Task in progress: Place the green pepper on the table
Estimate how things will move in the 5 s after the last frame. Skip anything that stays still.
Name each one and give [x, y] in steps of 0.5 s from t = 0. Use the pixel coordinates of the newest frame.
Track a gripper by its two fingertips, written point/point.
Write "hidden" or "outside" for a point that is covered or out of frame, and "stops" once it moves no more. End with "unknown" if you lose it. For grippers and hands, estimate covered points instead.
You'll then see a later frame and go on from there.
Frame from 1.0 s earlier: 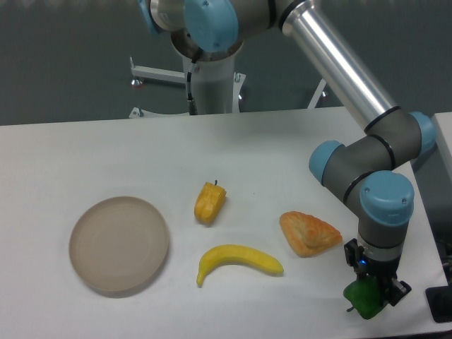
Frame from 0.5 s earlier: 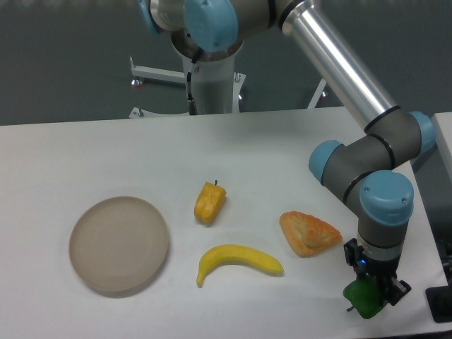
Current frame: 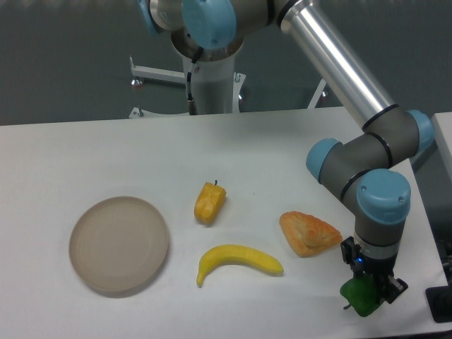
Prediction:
green bell pepper: [362, 295] [352, 258] [341, 226] [330, 203] [318, 180] [306, 177] [301, 177] stops
gripper: [377, 297]/[363, 284] [362, 265]/[348, 252] [360, 217]/[348, 204] [347, 191]/[337, 179] [329, 181]/[319, 169] [315, 182]/[306, 170] [310, 181]/[301, 169] [308, 181]/[299, 169] [307, 181]/[298, 168] [310, 183]/[297, 166] [318, 186]/[299, 161]

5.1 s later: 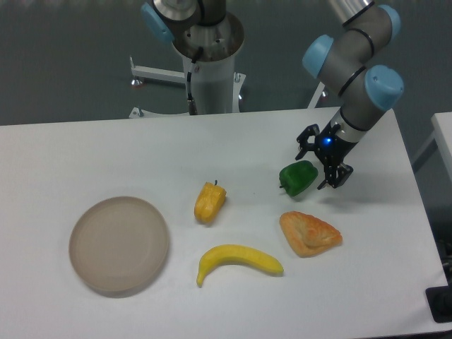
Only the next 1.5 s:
gripper: [320, 187]/[300, 160] [345, 187]/[321, 160] [365, 189]/[337, 163] [375, 206]/[344, 180]

